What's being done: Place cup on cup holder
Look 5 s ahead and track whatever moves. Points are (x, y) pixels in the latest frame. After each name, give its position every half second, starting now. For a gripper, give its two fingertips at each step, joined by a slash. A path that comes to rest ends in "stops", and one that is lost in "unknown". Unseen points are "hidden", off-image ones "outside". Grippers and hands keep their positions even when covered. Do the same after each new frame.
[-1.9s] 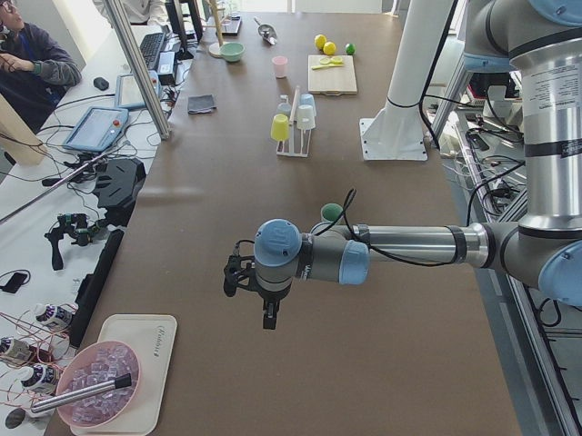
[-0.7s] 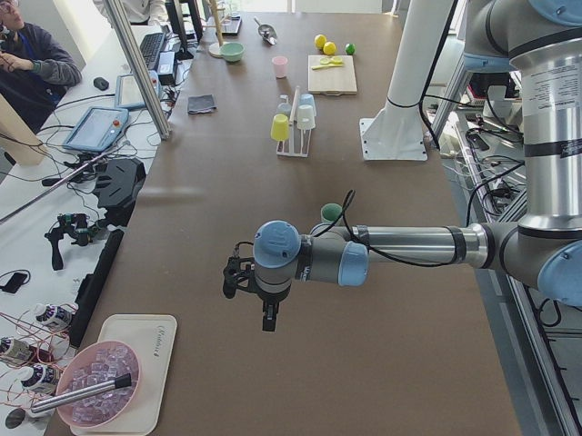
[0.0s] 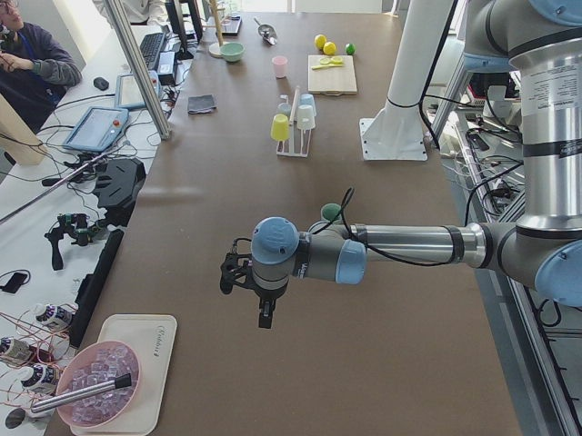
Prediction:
robot's left gripper: (264, 319)/(269, 285) (256, 312)/(262, 278) (248, 279)/(251, 248) (252, 259)/(251, 231) (264, 253)/(262, 227) (282, 248)/(279, 224) (297, 240)/(293, 217) (310, 235)/(305, 213) (315, 233)/(310, 212) (319, 232)/(314, 211) (323, 232)/(318, 211)
robot's right gripper: outside outside outside outside outside (268, 7)/outside (256, 24)/(259, 14) (259, 43)/(260, 33) (268, 55)/(265, 47) (272, 64)/(266, 58) (274, 67)/(265, 60)

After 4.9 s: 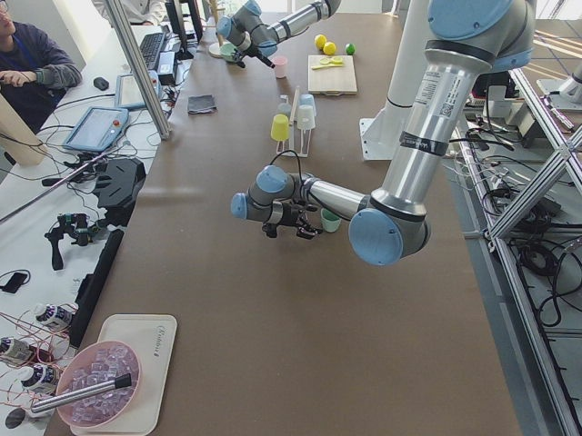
green cup: (331, 217) (331, 217) (331, 217) (331, 217) (331, 217) (327, 216) (321, 215) (315, 213) (301, 208) (285, 196) (269, 180)
robot's left gripper: (322, 232)/(317, 211) (324, 232)/(319, 212) (326, 233)/(321, 212) (328, 232)/(324, 212) (329, 231)/(326, 213) (330, 228)/(327, 214) (328, 227)/(325, 213) (319, 225)/(315, 211) (300, 222)/(296, 207) (274, 205)/(271, 189) (250, 179)/(250, 161)
robot's right gripper: (274, 67)/(266, 60) (275, 67)/(265, 61) (274, 70)/(264, 65) (277, 74)/(267, 70) (280, 79)/(270, 74) (280, 76)/(269, 71) (281, 75)/(270, 70) (282, 74)/(271, 69) (283, 71)/(272, 68) stops

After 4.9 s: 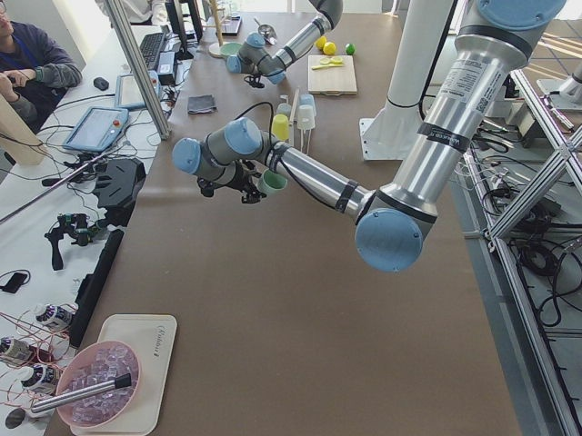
green cup: (271, 183) (254, 156) hidden hidden hidden hidden hidden hidden (306, 96) (306, 99) (309, 101)
pink cup: hidden hidden hidden hidden hidden (245, 45) (244, 42) (243, 39) (241, 40) (238, 49) (254, 64)
robot's left gripper: (252, 182)/(252, 164) (235, 164)/(239, 146) (223, 151)/(232, 134) (210, 132)/(225, 119) (222, 105)/(240, 98) (262, 77)/(279, 75) (291, 71)/(309, 68) (297, 88)/(314, 84) (298, 97)/(314, 94) stops
robot's right gripper: (286, 69)/(275, 67) (285, 67)/(276, 66) (283, 61)/(273, 59) (273, 53)/(264, 48) (256, 49)/(250, 43) (246, 48)/(240, 43) (247, 43)/(241, 40) (248, 40)/(240, 38) (243, 39)/(233, 38) (246, 48)/(234, 47) (261, 60)/(248, 60)

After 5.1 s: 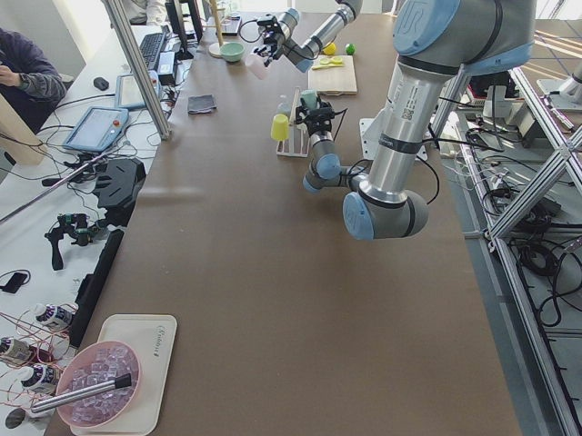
green cup: (310, 102) (312, 102) (313, 102) (309, 104) (307, 105) (307, 107) (306, 114) (305, 122) hidden hidden hidden
pink cup: (257, 66) (266, 75) (276, 85) (278, 89) (280, 92) (282, 97) (283, 99) (284, 101) hidden hidden hidden
robot's left gripper: (302, 99)/(317, 97) (304, 100)/(319, 97) (306, 101)/(322, 98) (301, 102)/(316, 99) (299, 105)/(313, 103) (299, 106)/(314, 103) (296, 108)/(318, 104) (295, 108)/(317, 104) (288, 103)/(310, 99) (263, 99)/(285, 94) (226, 127)/(247, 119)
robot's right gripper: (263, 61)/(251, 62) (276, 74)/(262, 73) (285, 84)/(271, 82) (286, 85)/(271, 82) (287, 86)/(272, 82) (285, 80)/(266, 76) (276, 77)/(258, 73) (265, 68)/(249, 65) (259, 47)/(249, 46) (261, 32)/(260, 28) (270, 19)/(274, 13)

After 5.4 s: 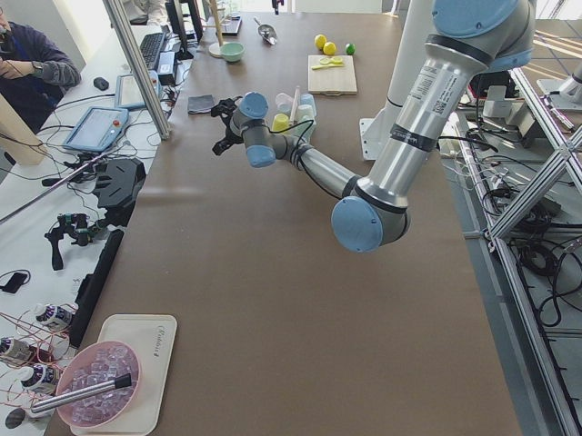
robot's left gripper: (218, 152)/(236, 140) (220, 182)/(233, 166) (221, 231)/(233, 212) (251, 296)/(259, 267) (276, 312)/(279, 280) (282, 311)/(283, 279) (278, 314)/(284, 282) stops

